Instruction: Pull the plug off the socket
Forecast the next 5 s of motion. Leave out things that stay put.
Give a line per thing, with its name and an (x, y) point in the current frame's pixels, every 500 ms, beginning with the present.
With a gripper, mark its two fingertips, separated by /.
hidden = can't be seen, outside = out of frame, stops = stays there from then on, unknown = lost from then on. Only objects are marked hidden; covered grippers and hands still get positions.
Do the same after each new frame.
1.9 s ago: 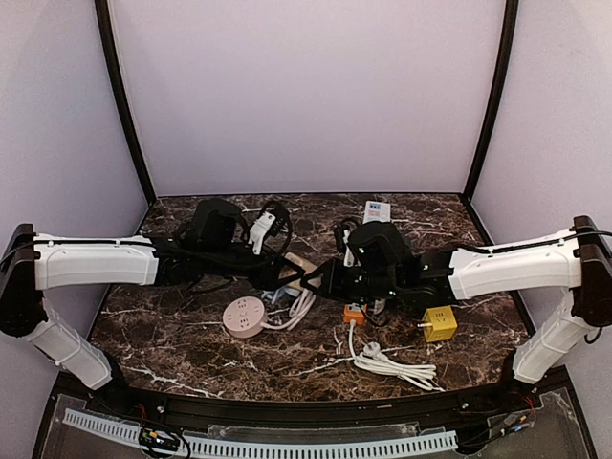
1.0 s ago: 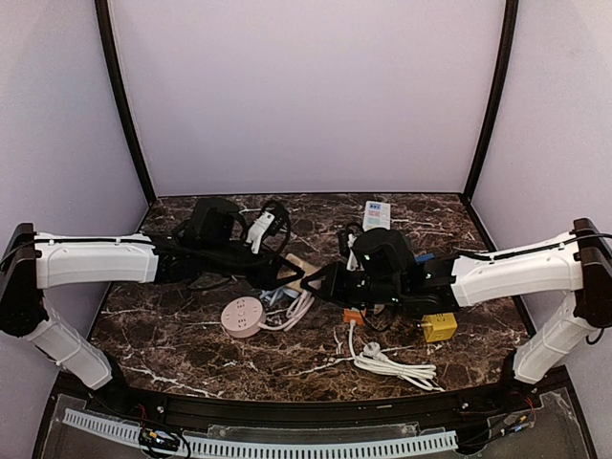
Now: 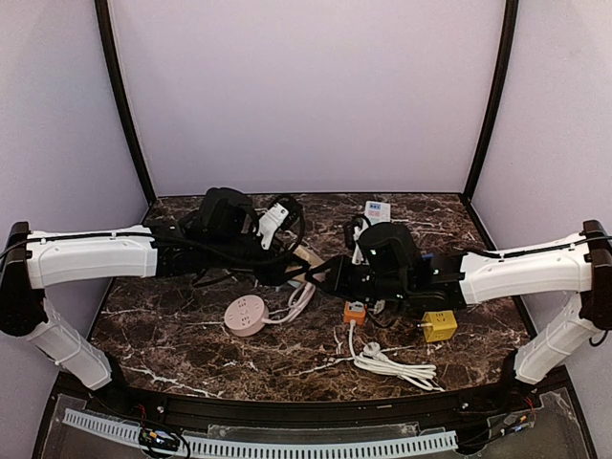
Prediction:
beige cube socket: (306, 263) (308, 264) (311, 265) (312, 263) (312, 262) (312, 260) (310, 259) (309, 257) (305, 262) (300, 268) (296, 273)
light blue power strip: hidden hidden (232, 260) (233, 260) (234, 260) (235, 260) (235, 259) (234, 257) (227, 259) (219, 262) (211, 264)
robot's left gripper: (290, 252)/(305, 265) (291, 251)/(305, 264) (298, 256)/(309, 266) (298, 252)/(311, 267) (298, 252)/(310, 265) (296, 254)/(307, 264) (294, 249)/(307, 262) (295, 248)/(308, 262) (296, 250)/(304, 261) (253, 247)/(267, 259) (282, 266)/(292, 274)
robot's right gripper: (312, 274)/(322, 279) (314, 274)/(324, 278) (319, 277)/(328, 281) (321, 275)/(330, 280) (321, 275)/(330, 279) (321, 273)/(330, 277) (320, 270)/(330, 274) (321, 270)/(331, 273) (322, 270)/(332, 270) (333, 261)/(335, 261) (310, 269)/(335, 276)

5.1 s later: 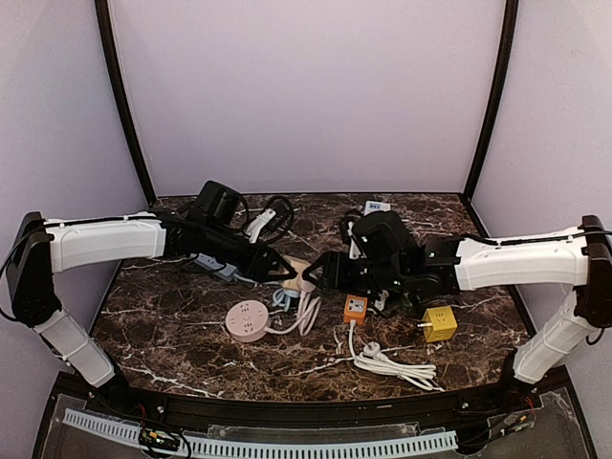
beige cube socket: (295, 273) (294, 273) (293, 273) (284, 270) (276, 266) (282, 265) (300, 262) (292, 261) (283, 259) stops
round pink power strip: (247, 320) (245, 320) (243, 320) (247, 320) (250, 320) (263, 323) (284, 327) stops
pink plug: (308, 282) (306, 283) (304, 284) (309, 284) (314, 283) (337, 292) (375, 309) stops
light blue power strip: (211, 264) (211, 264) (211, 264) (203, 263) (194, 262) (199, 266) (214, 276) (216, 282) stops
light blue plug: (291, 292) (290, 293) (289, 293) (275, 287) (261, 280) (272, 281) (298, 282) (296, 282) (291, 280) stops
robot's left gripper: (284, 266)/(293, 274) (281, 267)/(292, 275) (282, 268)/(292, 275) (282, 267)/(293, 276) (264, 254)/(278, 268) (266, 258)/(279, 268) (287, 259)/(296, 260) (276, 264)/(284, 254) (268, 265)/(274, 252) (266, 263)/(273, 250) (265, 261)/(273, 249)
robot's right gripper: (307, 274)/(333, 280) (296, 275)/(318, 280) (297, 285)/(312, 289) (300, 284)/(310, 286) (309, 282)/(320, 285) (342, 285)/(352, 288) (354, 272)/(388, 275) (303, 285)/(336, 279) (279, 280)/(305, 276) (281, 276)/(294, 274) (284, 278)/(294, 275)

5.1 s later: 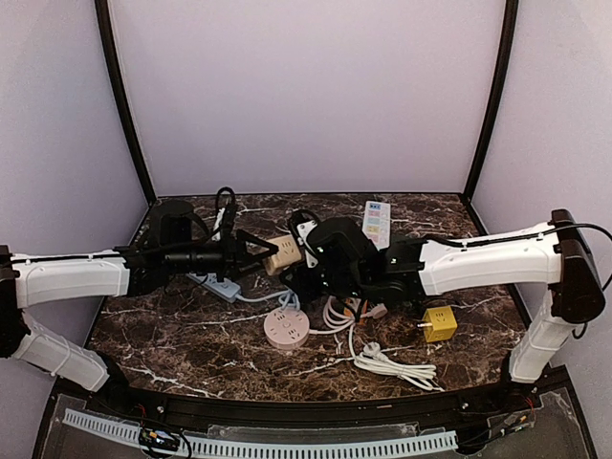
beige cube socket: (283, 254) (283, 254) (282, 253) (284, 250) (286, 250) (293, 253) (302, 261) (301, 267) stops
light blue power strip: (214, 283) (215, 283) (216, 282) (216, 282) (217, 283) (221, 288) (226, 294) stops
light blue plug: (292, 274) (292, 274) (292, 273) (293, 270) (294, 270) (300, 276) (312, 282) (315, 285) (315, 288) (312, 290) (310, 286)
robot's left gripper: (266, 259)/(273, 249) (267, 258)/(274, 249) (264, 256)/(272, 249) (266, 254)/(274, 248) (267, 252)/(274, 246) (256, 242)/(270, 240) (268, 242)/(282, 275) (290, 258)/(300, 289) (291, 262)/(299, 284) (287, 268)/(295, 289) (286, 265)/(295, 285)
robot's right gripper: (285, 277)/(295, 273) (288, 276)/(298, 271) (285, 277)/(295, 271) (286, 276)/(296, 270) (289, 273)/(300, 269) (296, 277)/(307, 274) (307, 286)/(318, 285) (305, 291)/(314, 290) (307, 293)/(317, 291) (304, 297)/(315, 294) (305, 289)/(316, 290)

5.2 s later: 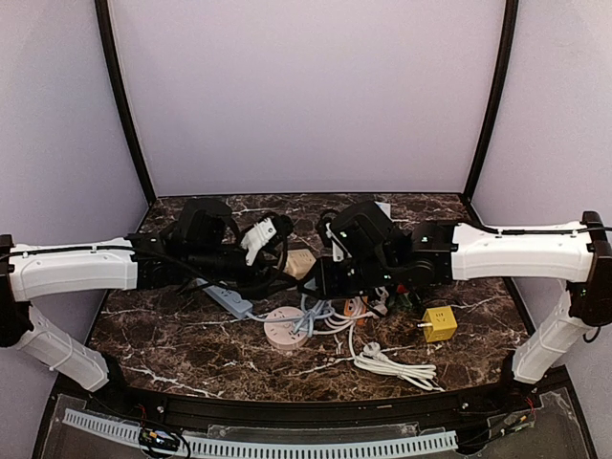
beige cube socket: (298, 266) (294, 262) (293, 261) (293, 264) (290, 262) (290, 261) (292, 264) (291, 273) (290, 279) (293, 274) (295, 271)
robot's left gripper: (285, 262)/(295, 282) (278, 256)/(287, 274) (278, 255)/(287, 273) (279, 258)/(289, 277) (274, 255)/(282, 273) (275, 254)/(283, 271) (275, 252)/(286, 280) (280, 247)/(287, 274) (282, 253)/(294, 283) (286, 266)/(293, 285) (286, 265)/(292, 279)
robot's right gripper: (304, 285)/(315, 286) (298, 285)/(308, 280) (299, 281)/(310, 279) (300, 284)/(310, 285) (294, 286)/(304, 282) (296, 284)/(306, 279) (299, 288)/(309, 283) (299, 294)/(309, 288) (299, 298)/(310, 292) (300, 295)/(311, 289) (301, 294)/(311, 288)

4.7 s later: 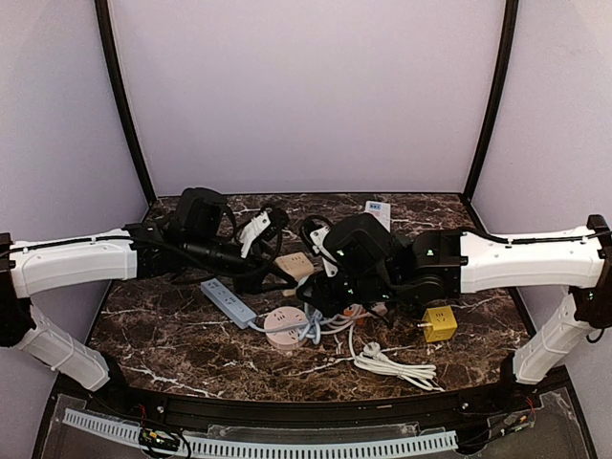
beige cube socket: (295, 273) (295, 270) (299, 269) (295, 265) (294, 263) (284, 264) (277, 270) (276, 288) (268, 312) (260, 323) (260, 323)
light blue power strip: (229, 302) (229, 302) (229, 303) (229, 302) (230, 303) (232, 307) (234, 313) (232, 315) stops
light blue plug: (308, 287) (308, 286) (310, 288) (307, 282) (306, 279) (313, 282) (325, 288) (332, 299) (333, 345) (335, 411) (335, 411)
robot's left gripper: (288, 268)/(292, 280) (286, 264)/(292, 279) (288, 262)/(296, 280) (283, 256)/(290, 273) (284, 255)/(290, 270) (265, 249)/(276, 265) (268, 258)/(278, 274) (267, 279)/(279, 290) (260, 295)/(285, 309) (250, 281)/(277, 293) (214, 248)/(239, 251)
robot's right gripper: (301, 294)/(311, 289) (302, 291)/(313, 286) (304, 291)/(316, 290) (299, 288)/(310, 284) (300, 287)/(311, 281) (305, 292)/(316, 288) (329, 289)/(340, 289) (322, 300)/(336, 301) (328, 309)/(365, 307) (333, 300)/(370, 298) (375, 268)/(402, 269)

